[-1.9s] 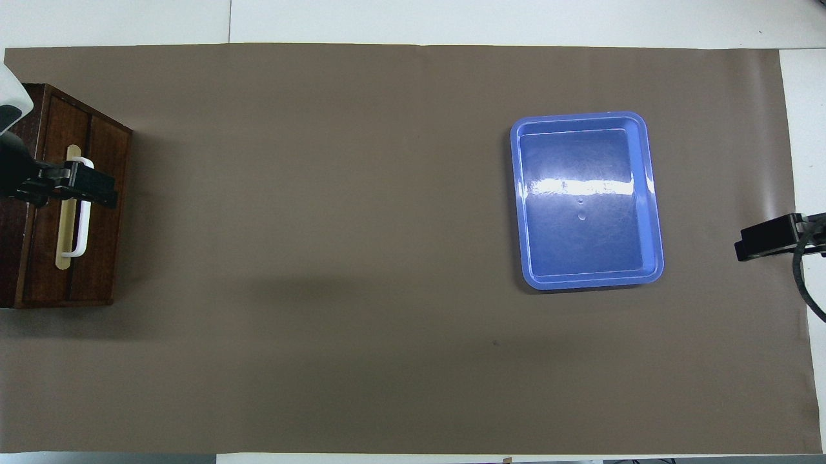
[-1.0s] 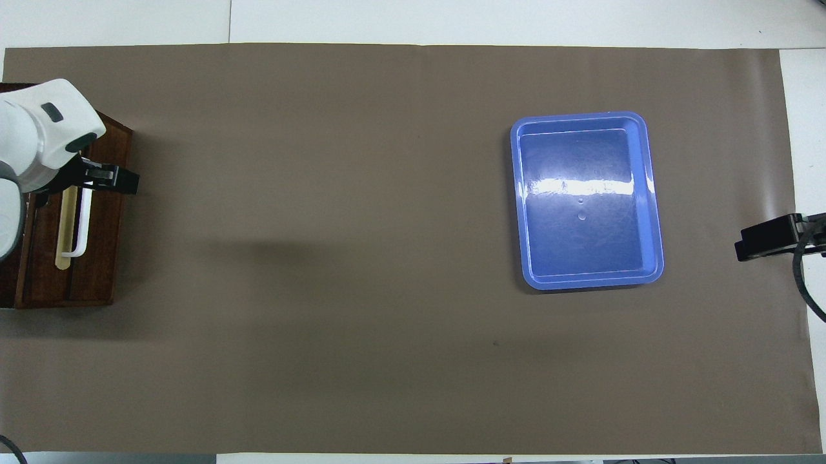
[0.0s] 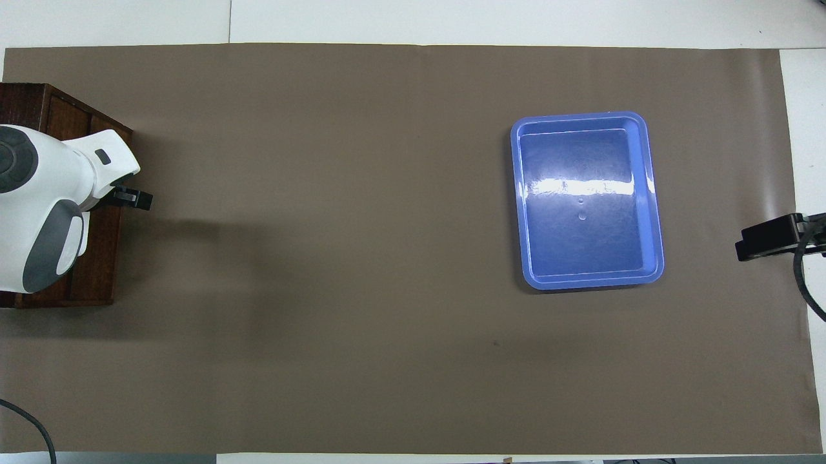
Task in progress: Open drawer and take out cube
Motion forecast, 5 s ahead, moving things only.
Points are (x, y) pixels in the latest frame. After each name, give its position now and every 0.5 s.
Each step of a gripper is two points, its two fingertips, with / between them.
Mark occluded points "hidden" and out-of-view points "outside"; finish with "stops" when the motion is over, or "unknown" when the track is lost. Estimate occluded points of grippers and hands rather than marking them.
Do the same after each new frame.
wooden drawer with white handle: (65, 204) (79, 204) (93, 204) stops
yellow cube: hidden hidden hidden hidden (89, 217) (89, 217) (89, 217) (89, 217) (89, 205) (99, 186) (158, 175)
robot's left gripper: (132, 198)/(75, 185) (190, 190)/(134, 186) (229, 196)/(175, 193) (224, 178)/(166, 180) (118, 139)/(56, 166) (81, 150)/(48, 200) (85, 177)/(58, 227) (84, 181)/(62, 231) (88, 189)/(75, 222) (85, 164)/(72, 196) (147, 154)/(143, 187)
robot's right gripper: (822, 248)/(743, 251) (825, 249)/(746, 257) (809, 220)/(747, 259) (773, 192)/(742, 256) (716, 186)/(707, 254) (641, 189)/(645, 256) (562, 175)/(575, 236) (530, 171)/(540, 229) (499, 166)/(502, 225) (464, 174)/(462, 233) (444, 179)/(440, 238)

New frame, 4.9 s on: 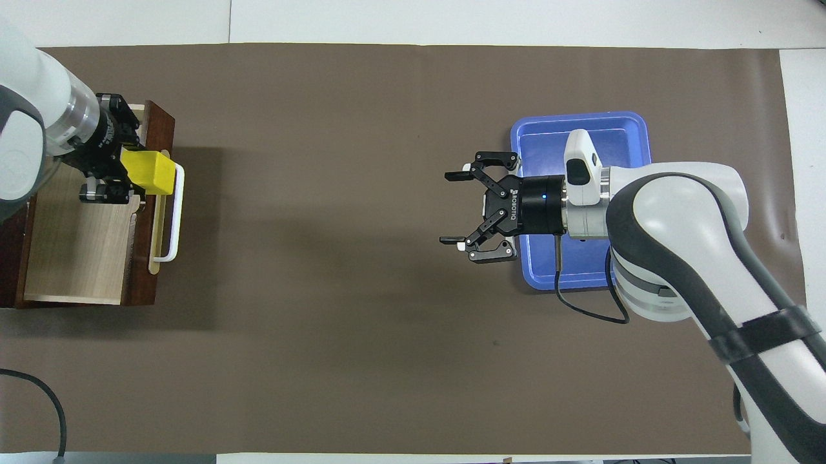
yellow cube: (148, 173) (239, 191) (287, 210) (307, 222) (311, 229) (315, 234) (322, 238) stops
robot's left gripper: (138, 153)/(133, 187) (234, 172)/(234, 206) (283, 195)/(286, 228) (296, 204)/(299, 237) (301, 214)/(304, 247) (307, 218)/(309, 251) (311, 222)/(313, 255) stops
robot's right gripper: (445, 179)/(440, 237) (417, 190)/(414, 249) (378, 222)/(379, 281) (358, 245)/(363, 302) (350, 232)/(354, 290) (337, 213)/(340, 270) (331, 210)/(333, 268) (323, 220)/(326, 268) (323, 225)/(324, 259) stops

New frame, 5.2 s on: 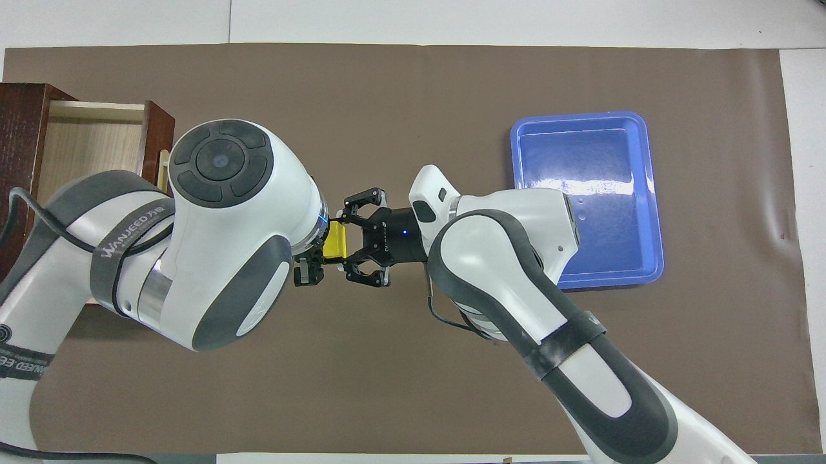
wooden drawer with white handle: (99, 204) (99, 204) (99, 204) (99, 204) (93, 204) (73, 204) (63, 204) stops
yellow cube: (327, 240) (327, 239) (327, 238) (347, 227) (424, 199) (498, 184) (542, 180) (557, 179) stops
robot's left gripper: (316, 223)/(318, 256) (316, 222)/(317, 256) (300, 204)/(303, 258) (207, 175)/(205, 231) (156, 181)/(146, 234) (72, 173)/(57, 226) (66, 168)/(29, 217) (122, 197)/(55, 222) (127, 208)/(57, 221) (137, 214)/(66, 222) (133, 219)/(62, 222)
robot's right gripper: (324, 224)/(324, 259) (323, 224)/(324, 258) (324, 222)/(325, 256) (339, 212)/(341, 246) (426, 182)/(427, 215) (515, 172)/(512, 201) (549, 168)/(548, 196) (552, 165)/(551, 193) (552, 162)/(552, 188) (550, 160)/(550, 187) (555, 146)/(555, 191)

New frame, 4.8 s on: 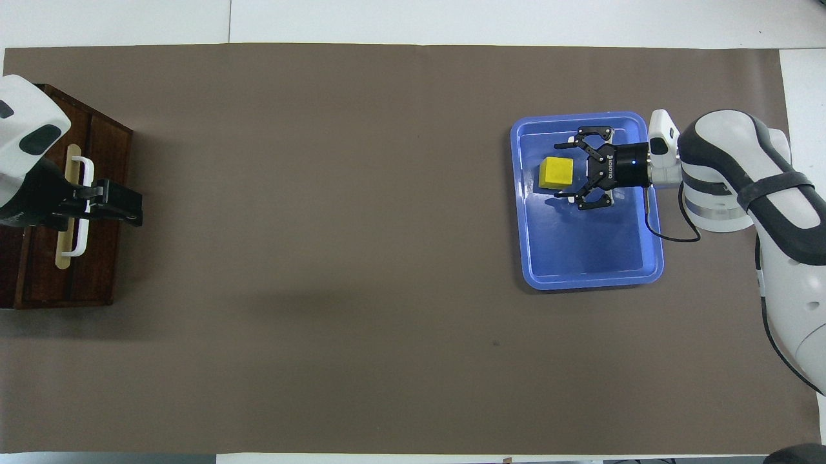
robot's left gripper: (134, 216)/(63, 221) (126, 221)/(55, 221) (114, 220)/(43, 222) stops
robot's right gripper: (554, 148)/(554, 193) (560, 141)/(559, 187) (585, 132)/(579, 180) (619, 147)/(602, 194) (671, 179)/(640, 223) (750, 243)/(693, 271) (796, 243)/(726, 263) outside/(753, 253) (814, 228)/(738, 235) stops

